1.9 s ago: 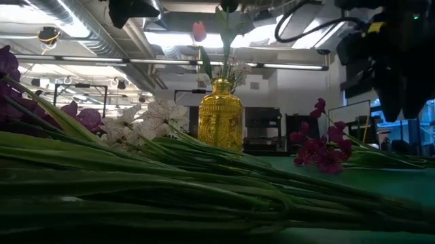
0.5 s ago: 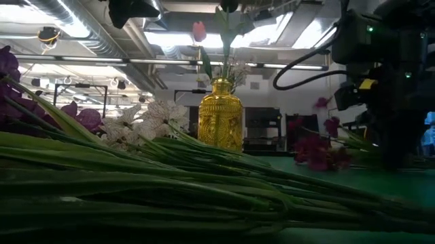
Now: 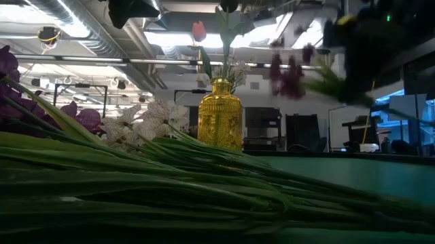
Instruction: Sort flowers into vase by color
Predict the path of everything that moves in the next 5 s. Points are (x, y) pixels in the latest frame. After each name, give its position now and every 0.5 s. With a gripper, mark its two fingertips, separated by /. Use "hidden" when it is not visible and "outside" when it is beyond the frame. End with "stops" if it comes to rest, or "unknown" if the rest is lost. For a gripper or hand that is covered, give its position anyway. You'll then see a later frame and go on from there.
magenta flower bunch: (326, 81) hidden hidden (241, 8) (238, 7) (234, 8) (234, 17) (235, 26) (237, 31) stops
yellow glass vase: (220, 119) (220, 119) (220, 119) (220, 119) (220, 119) (221, 119) (227, 120) (232, 121) stops
robot's left gripper: (158, 13)/outside (158, 14)/outside (158, 14)/outside (159, 23)/(158, 6) (163, 35)/(164, 21) (164, 35)/(164, 21) (163, 35)/(164, 21) (163, 35)/(164, 21) (161, 38)/(161, 24) (161, 38)/(161, 24) (137, 51)/(133, 34)
robot's right gripper: (342, 95)/(342, 96) outside outside outside outside outside (228, 17)/(228, 19) (228, 14)/(228, 21) (236, 22)/(235, 34) (275, 34)/(270, 47) (338, 73)/(328, 88)

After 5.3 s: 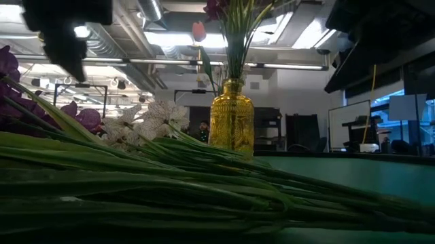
pink tulip: hidden hidden hidden hidden hidden (97, 57) (105, 14) hidden hidden hidden hidden
robot's left gripper: (81, 81)/(76, 66) outside outside outside outside (89, 54)/(89, 54) outside outside outside outside (199, 13)/(199, 13)
robot's right gripper: (337, 74)/(328, 86) (331, 67)/(322, 81) (325, 58)/(316, 73) (318, 47)/(309, 64) outside/(289, 14) outside/(288, 13) (286, 5)/(283, 19) (289, 4)/(288, 16) (302, 49)/(308, 48) (300, 57)/(307, 55) (296, 68)/(304, 67)

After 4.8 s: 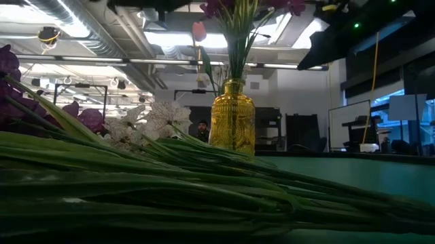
pink tulip: hidden (212, 24) (214, 40) (217, 51) (218, 60) (215, 68) (215, 71) stops
robot's left gripper: outside (206, 22)/(206, 22) (218, 37)/(218, 36) (219, 50)/(219, 50) (218, 57)/(218, 57) (218, 60)/(219, 56) (184, 43)/(187, 40) (157, 11)/(156, 2) outside (103, 27)/(89, 7) (95, 43)/(79, 24)
robot's right gripper: (298, 65)/(306, 63) (296, 71)/(304, 70) (295, 75)/(303, 73) (291, 80)/(298, 78) (288, 78)/(296, 76) (286, 75)/(293, 74) (285, 74)/(292, 74) (319, 32)/(317, 41) outside/(387, 19) outside outside

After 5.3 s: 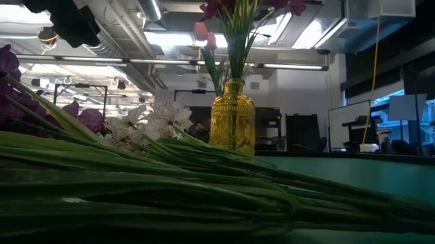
purple orchid stem: (73, 129) (59, 134) (48, 139) hidden (370, 19) hidden hidden hidden hidden hidden hidden
white speckled orchid stem: (175, 140) (174, 140) (171, 142) (162, 145) stops
bunch with long green leaves: (160, 195) (152, 193) (141, 189) (122, 182) stops
robot's left gripper: (97, 43)/(81, 23) (98, 42)/(83, 21) (99, 42)/(84, 22) (103, 36)/(89, 15) outside outside outside outside outside outside outside
robot's right gripper: outside outside outside outside (377, 23)/(377, 23) outside outside outside outside outside outside

